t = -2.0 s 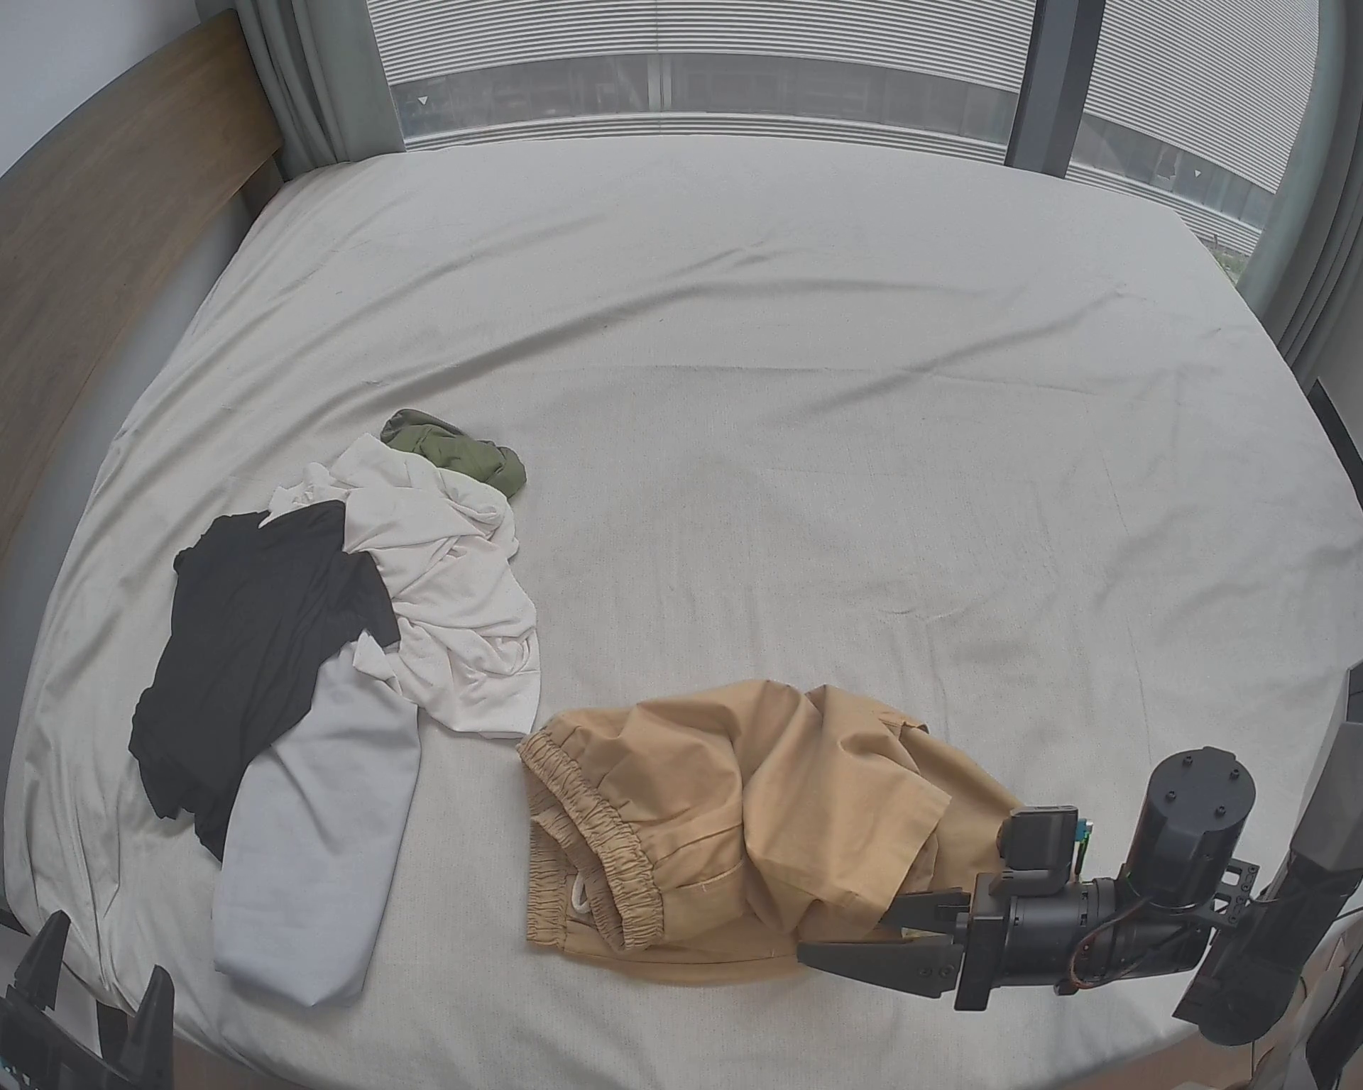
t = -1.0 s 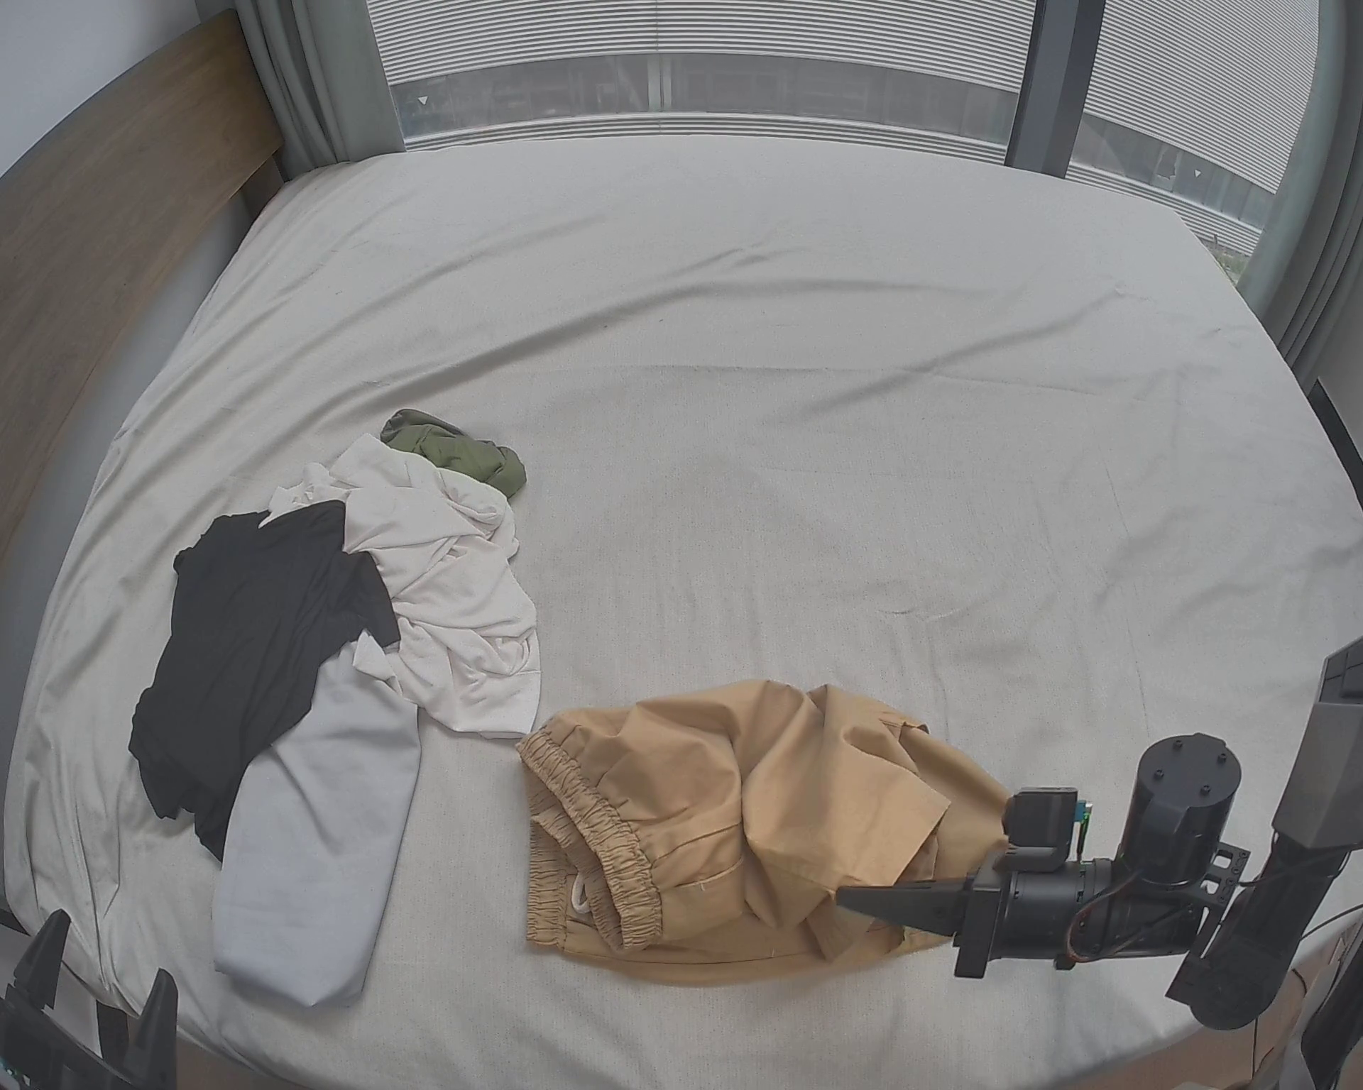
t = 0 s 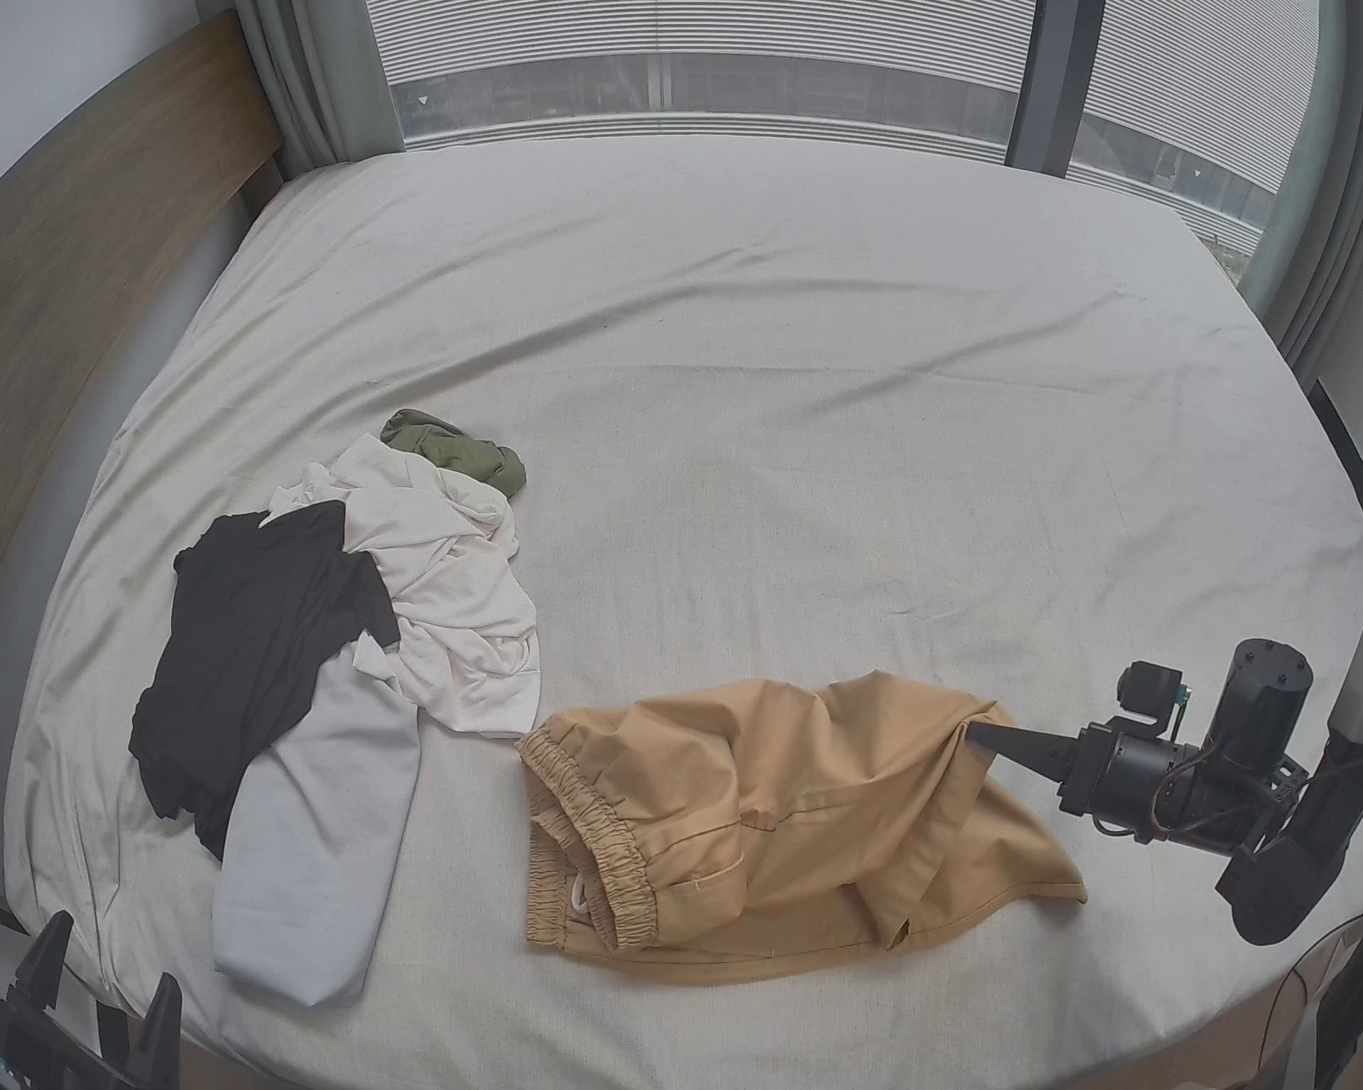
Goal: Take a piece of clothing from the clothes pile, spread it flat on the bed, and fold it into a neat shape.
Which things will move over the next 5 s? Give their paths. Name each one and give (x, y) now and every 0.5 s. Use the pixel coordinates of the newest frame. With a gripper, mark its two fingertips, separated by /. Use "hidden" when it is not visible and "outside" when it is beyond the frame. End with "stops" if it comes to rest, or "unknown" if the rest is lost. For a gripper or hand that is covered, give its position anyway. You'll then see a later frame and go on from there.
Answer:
robot's left gripper: (68, 913)/(166, 975) (67, 913)/(165, 974) (68, 913)/(165, 974) (68, 913)/(165, 974) (2, 854)/(80, 923) outside/(6, 618) (334, 613)/(402, 632) (467, 668)/(556, 688) (548, 818)/(639, 835) (577, 852)/(667, 865) (598, 872)/(684, 882)
robot's right gripper: (972, 726)/(973, 726) (929, 755)/(958, 751) (898, 796)/(929, 783) (910, 791)/(912, 790) (915, 789)/(916, 788) (916, 787)/(918, 786) (921, 772)/(923, 771) (925, 765)/(927, 764) (926, 765)/(928, 764) (922, 772)/(923, 772) (920, 775)/(922, 774)

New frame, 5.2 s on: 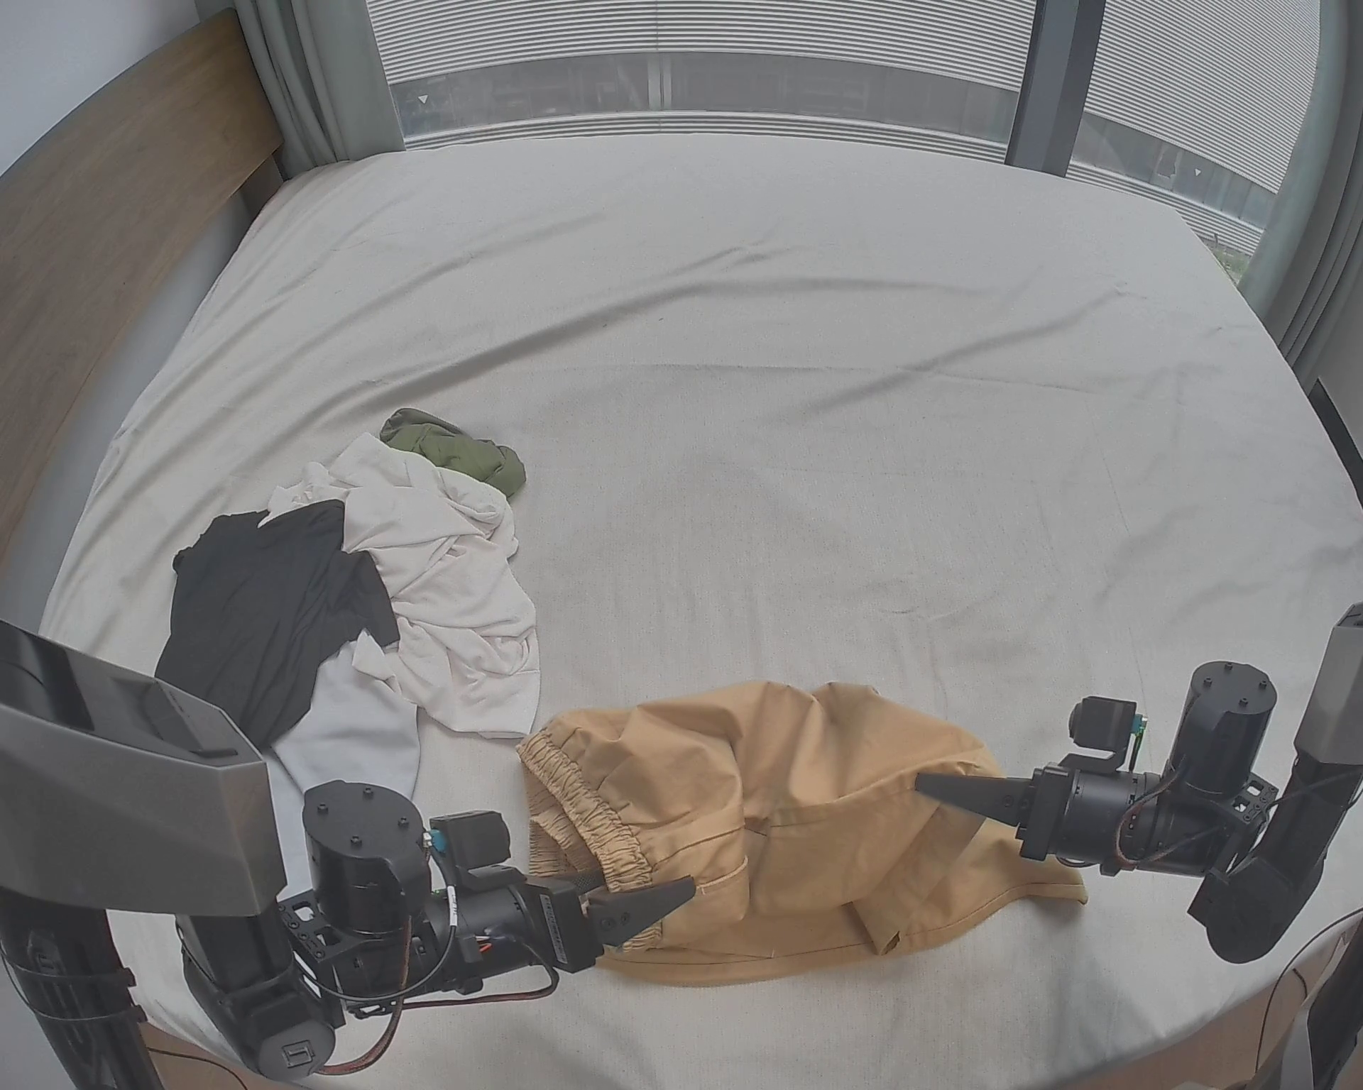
tan drawstring shorts: (779, 830) (779, 830) (779, 830) (781, 830) (782, 825) (785, 805) (787, 786) (789, 769) (791, 752) (793, 736) (795, 722)
robot's left gripper: (604, 874)/(691, 885) (624, 875)/(710, 880) (645, 872)/(730, 877) (687, 871)/(699, 871) (683, 789)/(687, 789) (637, 667)/(641, 666) (594, 625)/(598, 624) (567, 615)/(571, 614) (534, 594)/(538, 593) (508, 567)/(511, 566) (486, 575)/(489, 574)
robot's right gripper: (921, 775)/(922, 774) (919, 777)/(921, 777) (919, 779)/(921, 779) (920, 778)/(922, 777) (924, 771)/(926, 771) (978, 681)/(979, 681) (1009, 628)/(1010, 628) (1052, 578)/(1052, 578) (1076, 547)/(1076, 547) (1107, 512)/(1107, 512) (1145, 477)/(1144, 478)

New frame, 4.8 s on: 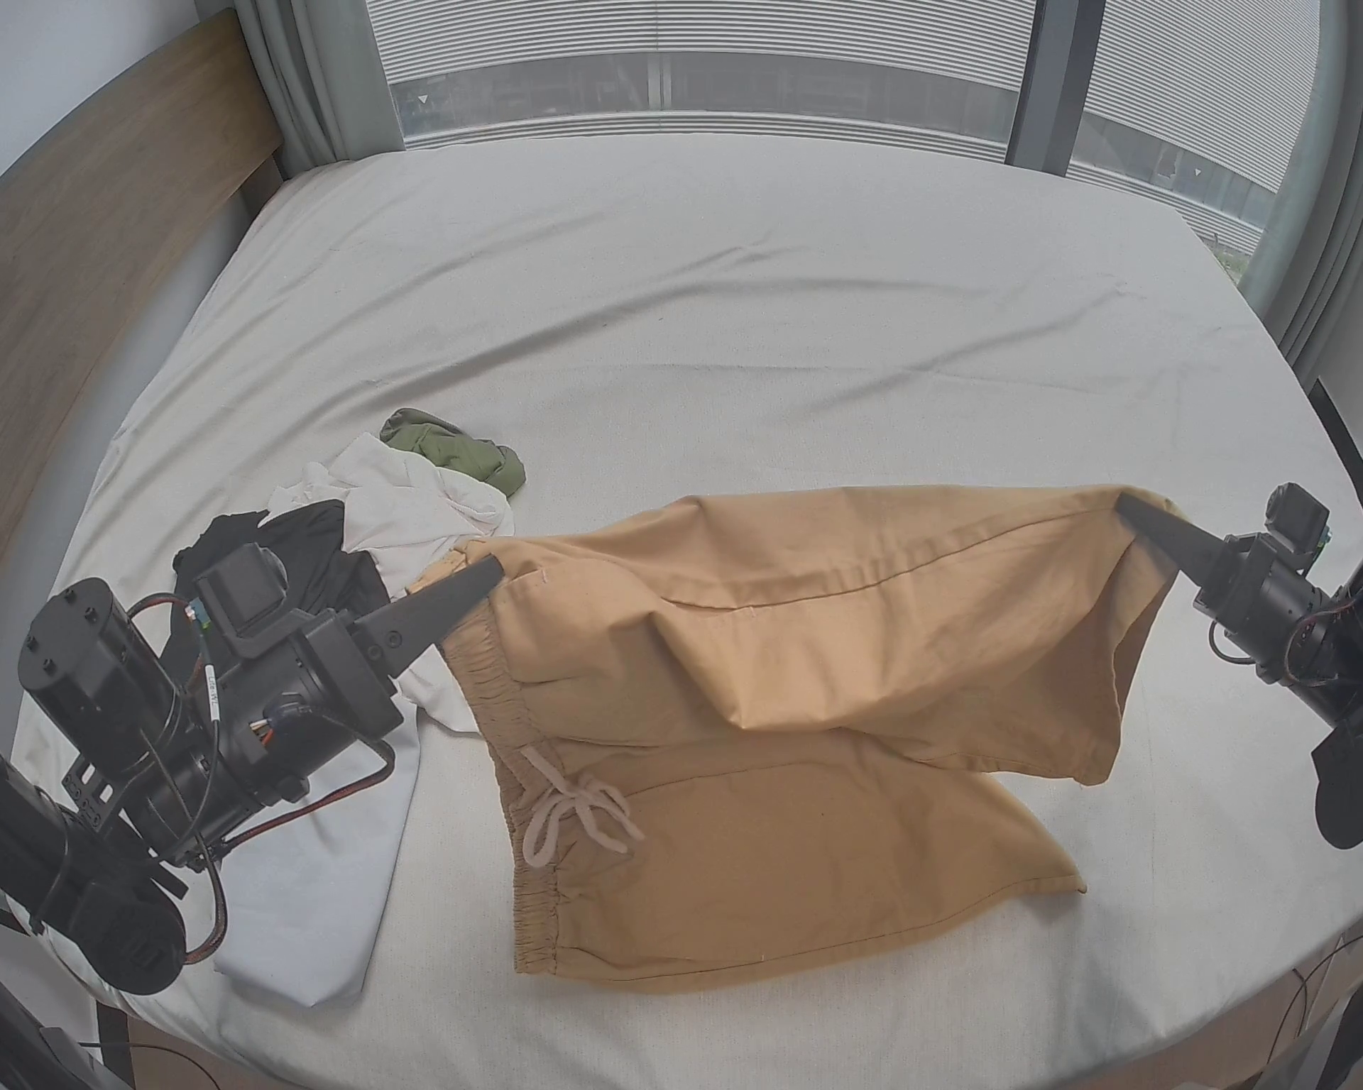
tan drawstring shorts: (794, 726) (797, 717) (797, 712) (797, 716) (796, 717) (794, 717) (788, 714) (780, 705) (784, 694) (785, 687) (784, 682)
robot's left gripper: (488, 566)/(491, 565) (483, 583)/(486, 582) (470, 623)/(473, 624) (451, 626)/(454, 627) (442, 623)/(445, 624) (442, 617)/(445, 618) (434, 607)/(437, 608) (445, 576)/(448, 576) (469, 558)/(472, 558) (483, 525)/(487, 524) (497, 508)/(501, 507)
robot's right gripper: (1128, 492)/(1128, 493) (1159, 471)/(1159, 472) (1169, 466)/(1169, 467) (1178, 467)/(1178, 468) (1177, 469)/(1177, 470) (1176, 473)/(1175, 474) (1163, 469)/(1163, 470) (1139, 460)/(1139, 461) (1127, 441)/(1127, 442) (1107, 422)/(1107, 423) (1082, 417)/(1082, 418)

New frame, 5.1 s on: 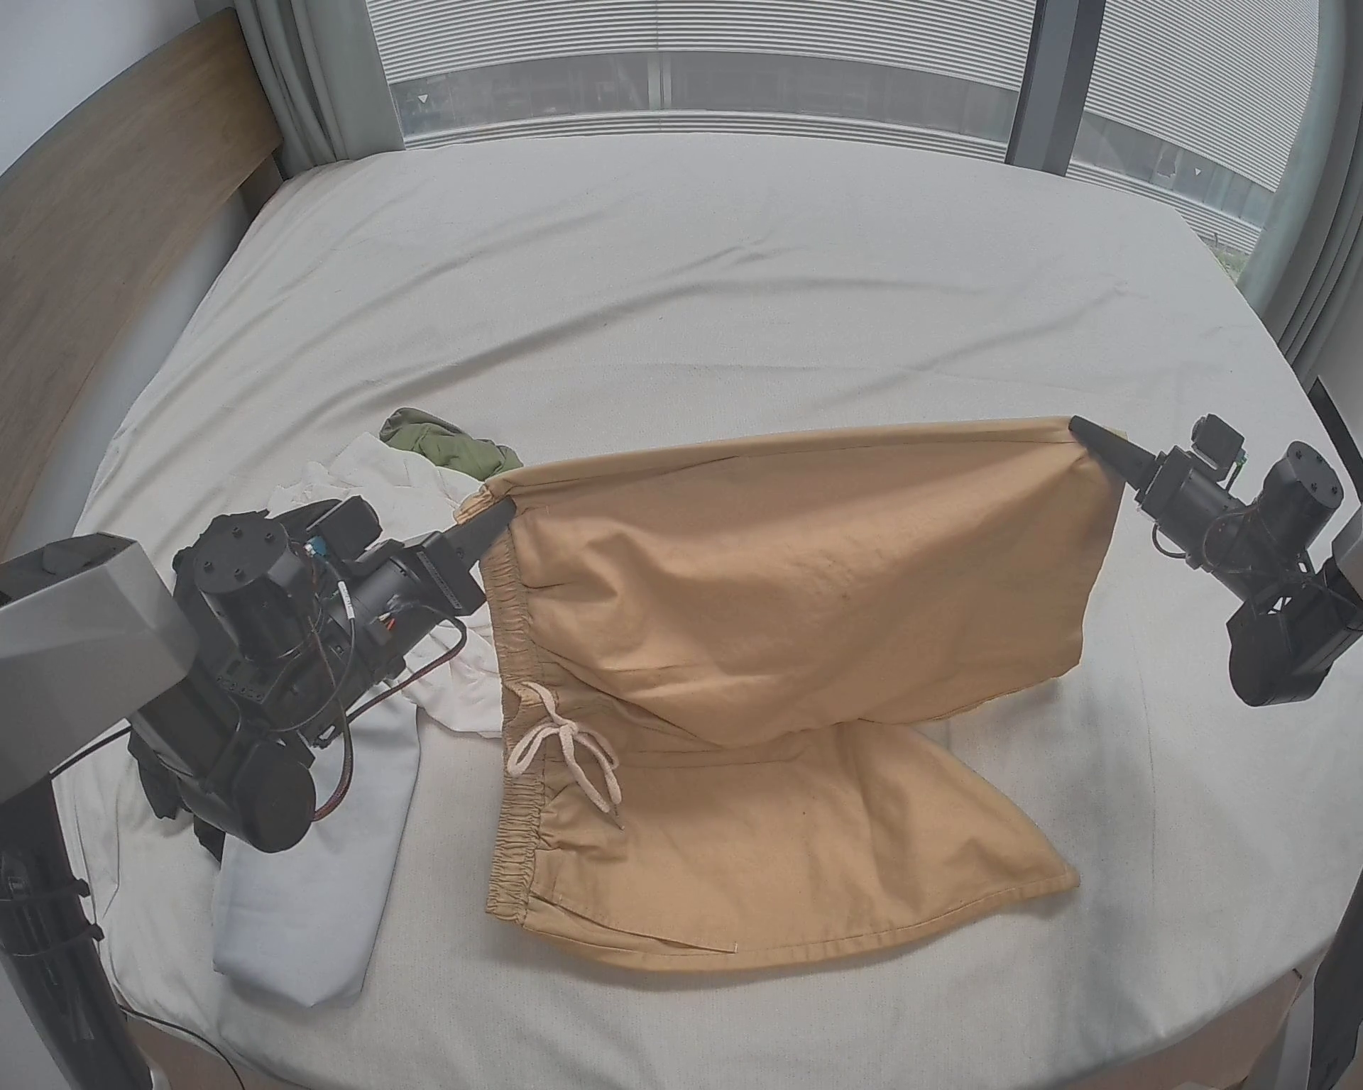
tan drawstring shorts: (784, 681) (784, 686) (792, 707) (786, 719) (782, 728) stops
robot's left gripper: (499, 503)/(503, 502) (507, 486)/(511, 484) (481, 489)/(532, 462) (465, 514)/(525, 480) (452, 607)/(507, 588) (442, 653)/(506, 656) (450, 664)/(513, 669) stops
robot's right gripper: (1077, 419)/(1078, 420) (1061, 426)/(1061, 427) (1054, 426)/(1057, 430) (1054, 480)/(1070, 494) (1080, 532)/(1094, 542) (1072, 607)/(1092, 605) (1023, 720)/(1053, 699) (991, 769)/(1023, 748) (966, 803)/(1001, 779) (930, 832)/(965, 800) (946, 812)/(950, 808)

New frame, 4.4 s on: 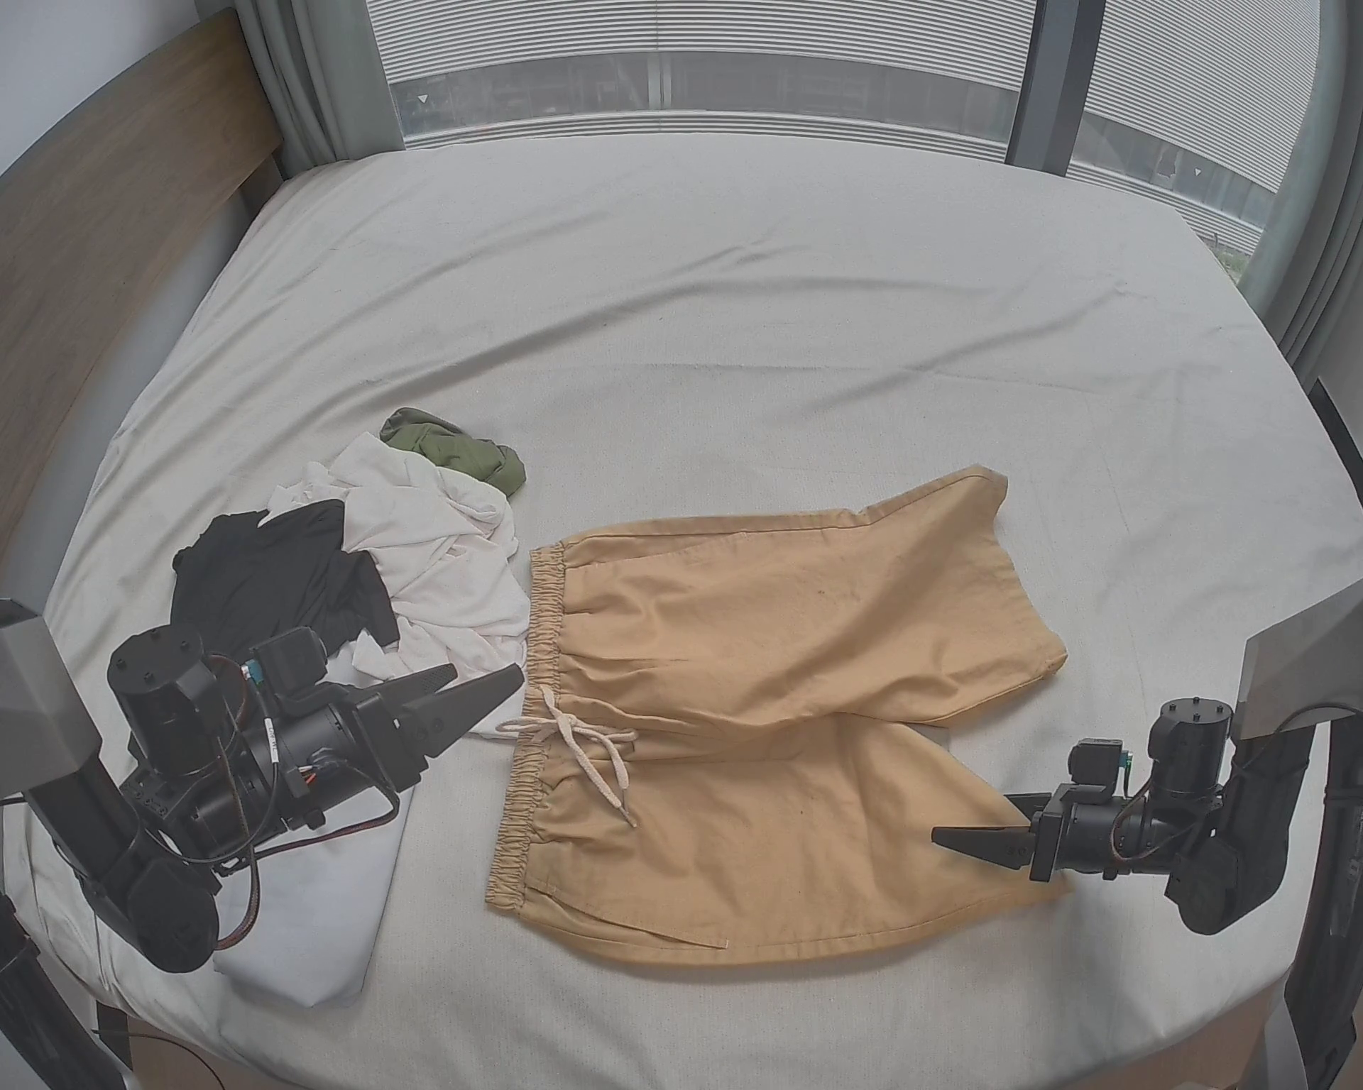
tan drawstring shorts: (782, 728) (779, 728) (776, 728) (765, 724) stops
robot's right gripper: (934, 830)/(969, 801) (944, 813)/(956, 802) (914, 835)/(916, 833) (808, 854)/(810, 851) (762, 882)/(785, 856) (755, 920)/(809, 860) (878, 891)/(936, 851) (875, 929)/(933, 900) (850, 927)/(907, 909) (869, 921)/(872, 920) (907, 881)/(910, 880)

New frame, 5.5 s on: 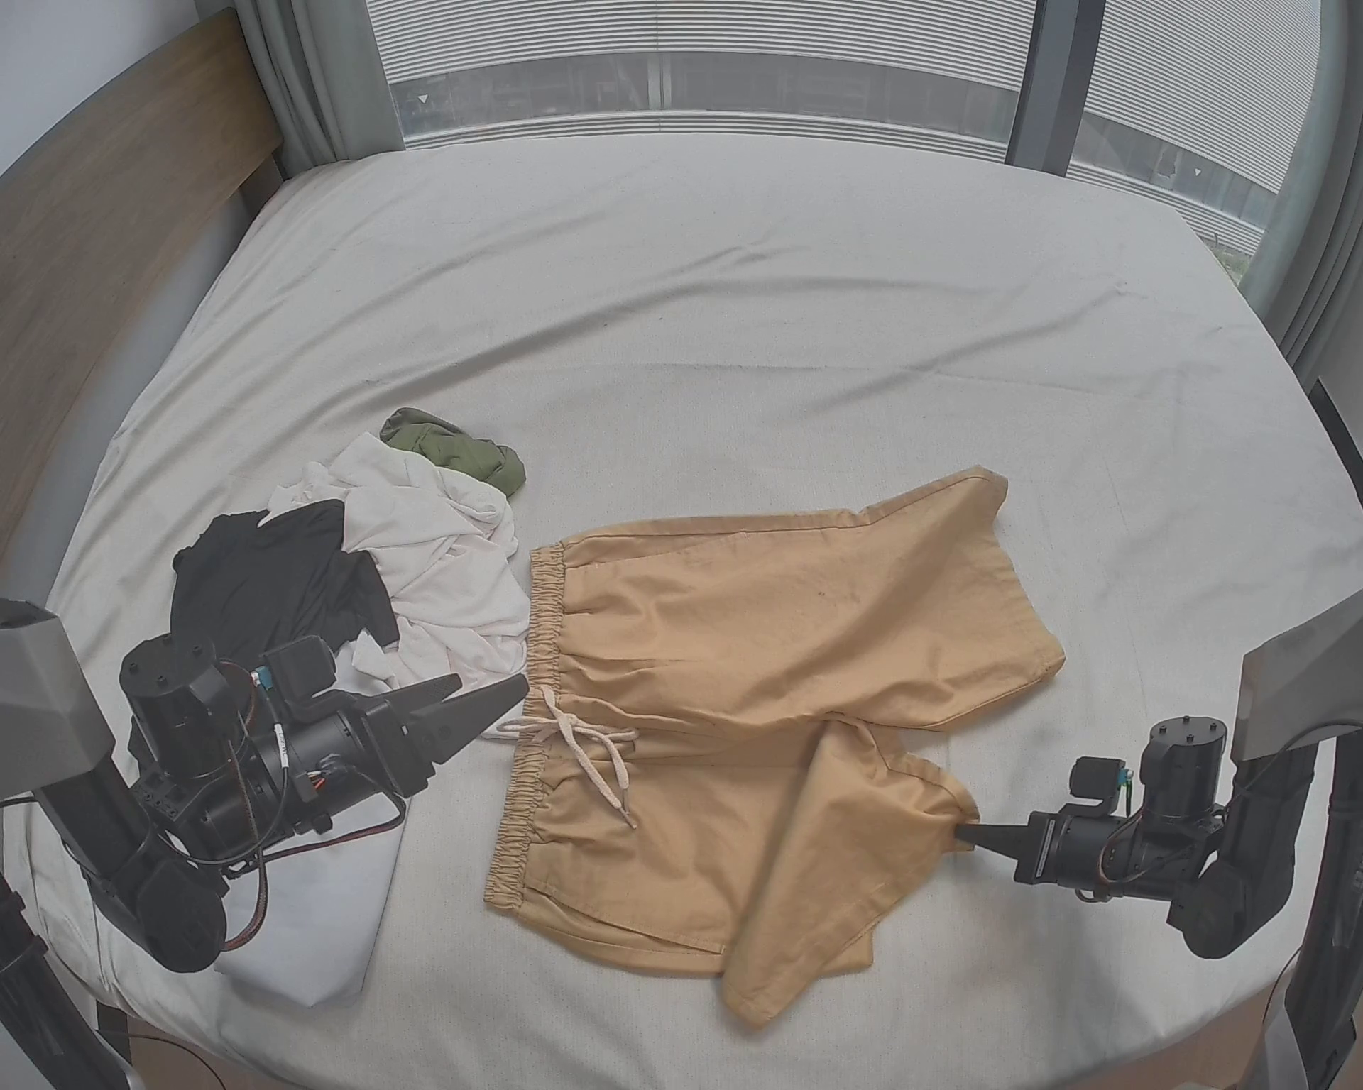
robot's right gripper: (964, 822)/(967, 822) (1000, 774)/(1003, 775) (1032, 735)/(1035, 736) (1042, 707)/(1045, 707) (1045, 693)/(1048, 693) (1051, 685)/(1053, 685) (1024, 692)/(1069, 699) (973, 814)/(1027, 803) (945, 870)/(996, 860) (925, 913)/(975, 908) (922, 923)/(939, 924)

